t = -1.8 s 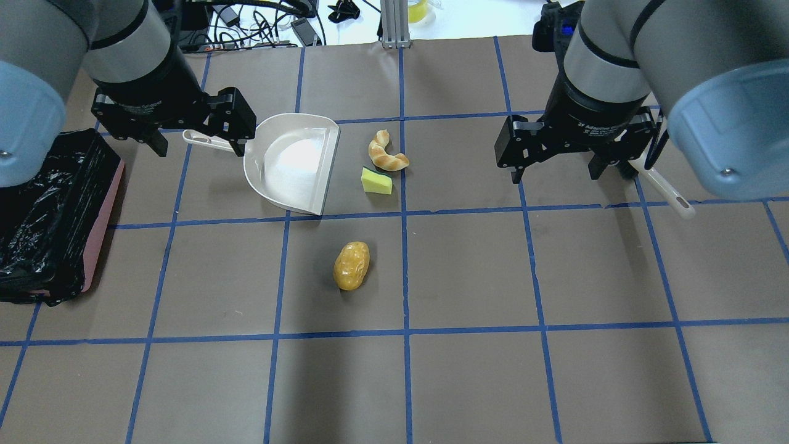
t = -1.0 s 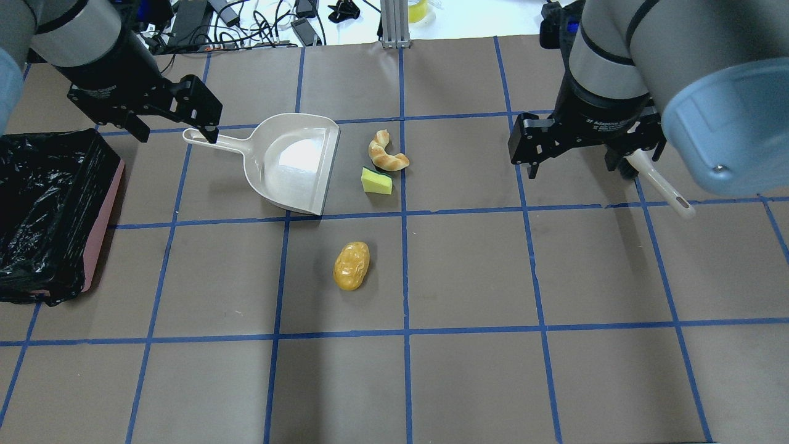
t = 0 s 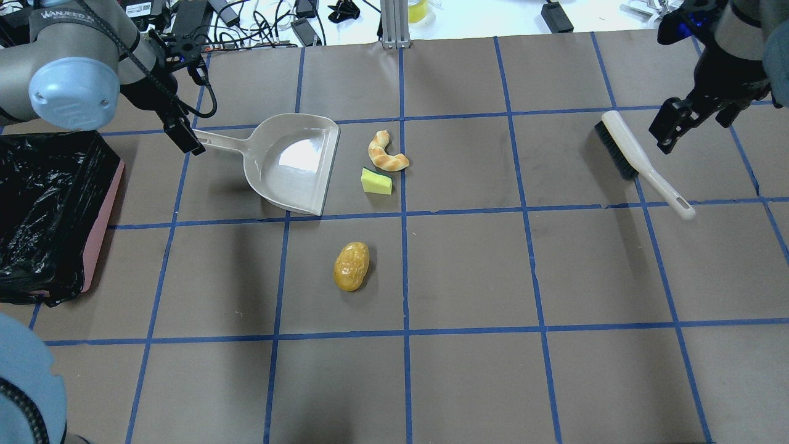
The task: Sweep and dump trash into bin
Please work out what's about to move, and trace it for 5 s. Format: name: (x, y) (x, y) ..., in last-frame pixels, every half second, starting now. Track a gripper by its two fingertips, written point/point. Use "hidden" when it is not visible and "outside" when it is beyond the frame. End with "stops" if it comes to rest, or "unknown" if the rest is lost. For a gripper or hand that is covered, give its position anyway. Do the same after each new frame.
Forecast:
white hand brush with black bristles: (639, 159) (639, 159) (639, 159) (639, 159) (639, 159) (639, 159) (641, 160) (635, 148) (582, 155) (518, 166) (453, 177)
robot's left gripper: (186, 120)/(202, 153) (194, 109)/(192, 145) (206, 123)/(200, 154) (215, 135)/(210, 164) (218, 144)/(216, 160) (217, 145)/(215, 158) (219, 147)/(217, 160) (218, 150)/(216, 163) (217, 149)/(215, 162) (220, 147)/(218, 160) (224, 148)/(223, 160)
robot's right gripper: (663, 148)/(718, 124) (668, 158)/(709, 134) (652, 179)/(688, 159) (644, 194)/(678, 177) (643, 197)/(676, 183) (647, 198)/(670, 188) (663, 198)/(674, 193) (658, 187)/(670, 183) (565, 189)/(578, 189) (481, 209)/(494, 210) (437, 220)/(450, 222)

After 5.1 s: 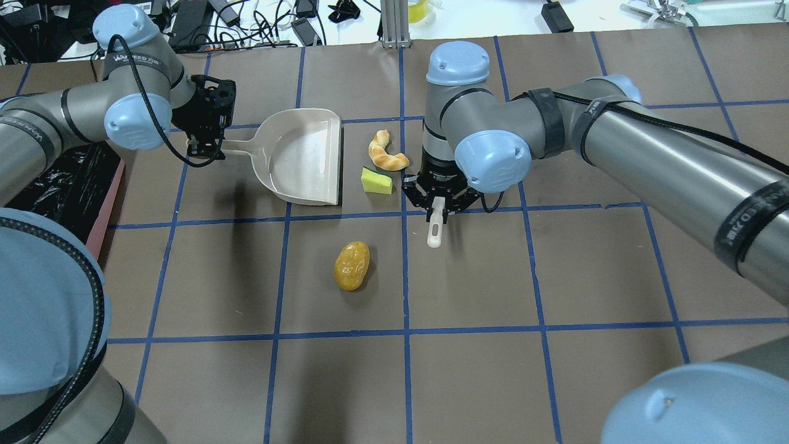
white hand brush with black bristles: (436, 180) (412, 180) (380, 182) (335, 182) (301, 184) (283, 195) (317, 172) (366, 153) (377, 158) (368, 165) (347, 170)
croissant: (386, 152) (385, 152) (378, 152) hidden hidden hidden hidden (333, 143) (333, 143) (333, 143) hidden
yellow-green sponge: (376, 181) (376, 181) (372, 180) hidden hidden hidden hidden (295, 169) stops
robot's right gripper: (429, 220)/(442, 221) (400, 220)/(412, 222) (365, 220)/(377, 223) (317, 219)/(329, 223) (279, 222)/(290, 227) (257, 230)/(269, 235) (299, 214)/(311, 218) (361, 197)/(373, 197) (379, 199)/(391, 198) (371, 204)/(383, 203) (346, 211)/(357, 211)

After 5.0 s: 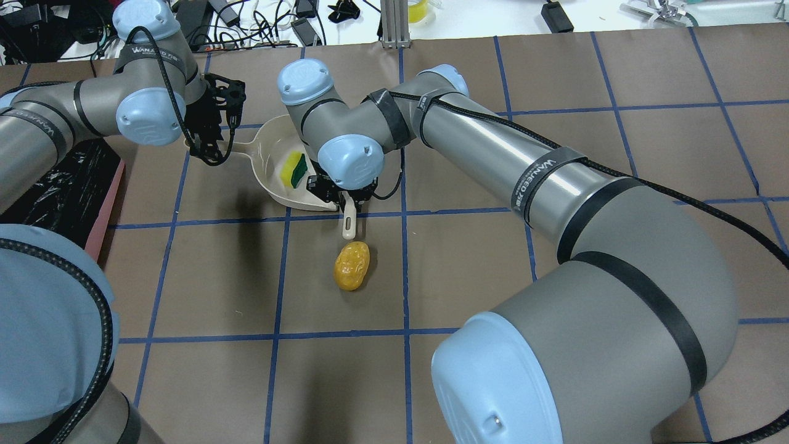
white dustpan: (285, 160) (285, 160) (283, 161) (281, 162) (276, 167) (259, 185) (257, 207) (255, 228) (254, 244) stops
white hand brush with black bristles: (348, 170) (318, 185) (306, 190) (304, 191) (339, 184) (372, 215) (371, 245) (371, 274) (368, 297) (361, 296) (325, 282)
croissant: hidden hidden hidden (328, 147) hidden (296, 169) (295, 190) (294, 210) (293, 226) (293, 226) (302, 213)
yellow-green sponge: (295, 169) hidden hidden hidden hidden (269, 194) (267, 215) (266, 237) (265, 253) stops
robot's left gripper: (222, 149)/(220, 162) (222, 149)/(220, 162) (221, 149)/(220, 162) (220, 148)/(218, 161) (215, 152)/(213, 165) (193, 175)/(191, 188) (187, 208)/(186, 222) (185, 223)/(182, 238) (187, 228)/(183, 243) stops
robot's right gripper: (346, 211)/(358, 211) (311, 227)/(323, 228) (290, 232)/(303, 234) (288, 233)/(302, 236) (330, 227)/(344, 228) (363, 258)/(377, 260) (364, 301)/(378, 304) (354, 329)/(368, 332) (353, 338)/(367, 341) (348, 337)/(361, 340) (305, 318)/(318, 323)

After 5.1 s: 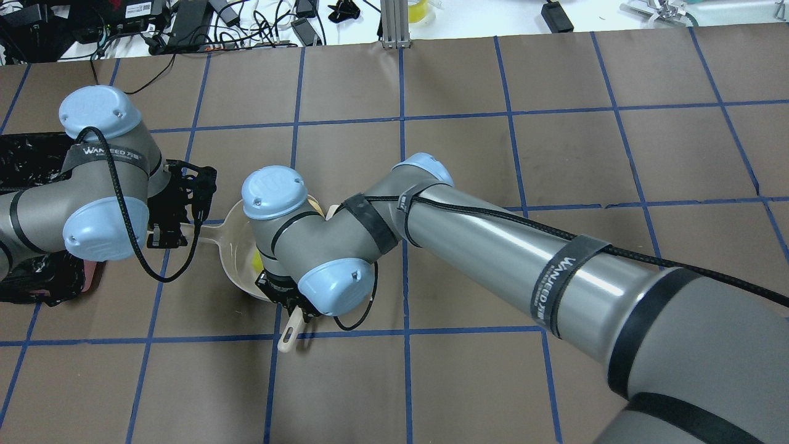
white dustpan: (255, 245) (254, 244) (252, 243) (243, 237) (226, 230) (154, 215) (80, 202) (19, 201) (0, 197) stops
white hand brush with black bristles: (314, 277) (297, 280) (282, 281) (315, 253) (357, 222) (462, 175) (558, 135) (601, 134) (623, 141) (630, 146) (632, 150)
croissant: (304, 210) (293, 208) (282, 207) (274, 201) (260, 194) (200, 177) (135, 162) (61, 159) (16, 156) (5, 160) (12, 165)
yellow-green sponge: (266, 254) hidden hidden hidden (223, 239) (151, 224) (75, 212) (18, 212) hidden hidden hidden
yellow potato: hidden hidden (282, 221) (272, 217) (254, 212) (185, 198) (112, 186) (38, 184) (0, 180) hidden hidden
robot's left gripper: (188, 231)/(184, 246) (188, 231)/(184, 246) (186, 230)/(183, 245) (184, 228)/(181, 243) (159, 222)/(157, 237) (84, 202)/(79, 218) outside outside outside outside outside
robot's right gripper: (295, 315)/(307, 319) (262, 309)/(275, 314) (260, 318)/(273, 323) (282, 314)/(295, 318) (336, 256)/(349, 260) (443, 192)/(458, 195) (545, 172)/(560, 174) (601, 178)/(615, 180) (629, 184)/(642, 185) (638, 190)/(652, 189) (636, 192)/(649, 192)

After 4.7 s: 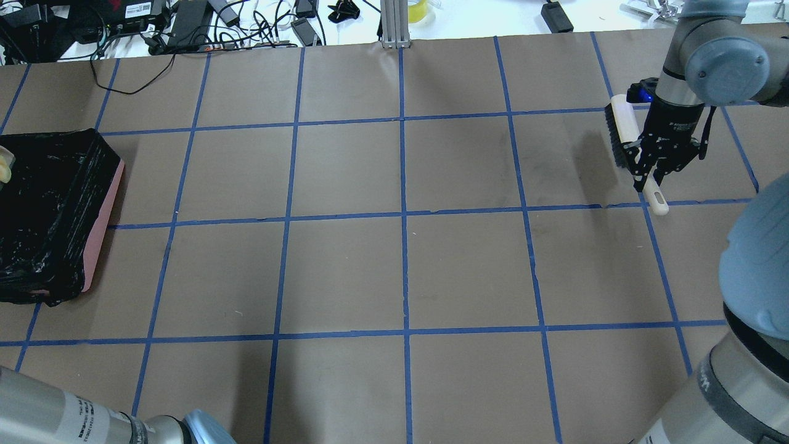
white dustpan: (0, 197) (0, 187) (0, 177) (0, 167) (61, 158) (153, 145) (240, 135) (275, 146) (279, 152) stops
croissant: (0, 162) (21, 168) (41, 174) (62, 180) hidden hidden (63, 179) stops
robot's left gripper: outside outside outside outside outside (103, 130)/(98, 144) (175, 117)/(172, 131) (212, 135)/(210, 147) (217, 144)/(216, 157) (218, 133)/(215, 162) (240, 131)/(249, 162)
robot's right gripper: (639, 190)/(652, 190) (635, 194)/(648, 193) (632, 196)/(645, 196) (629, 195)/(647, 195) (629, 175)/(677, 172) (635, 123)/(692, 119) (584, 105)/(642, 95) (530, 105)/(590, 98) (529, 99)/(591, 92) (536, 98)/(600, 91) (537, 107)/(600, 100)

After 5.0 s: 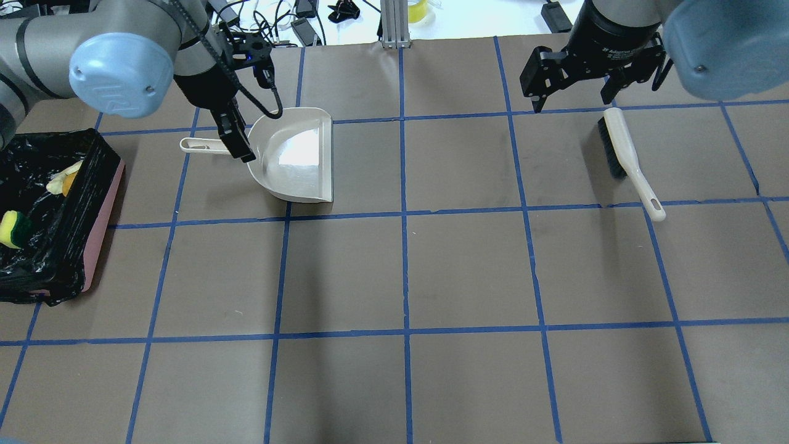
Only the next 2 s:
robot's left gripper: (240, 131)/(249, 162) (217, 143)/(248, 172) (175, 141)/(236, 157) (160, 146)/(228, 150) (161, 150)/(229, 153)

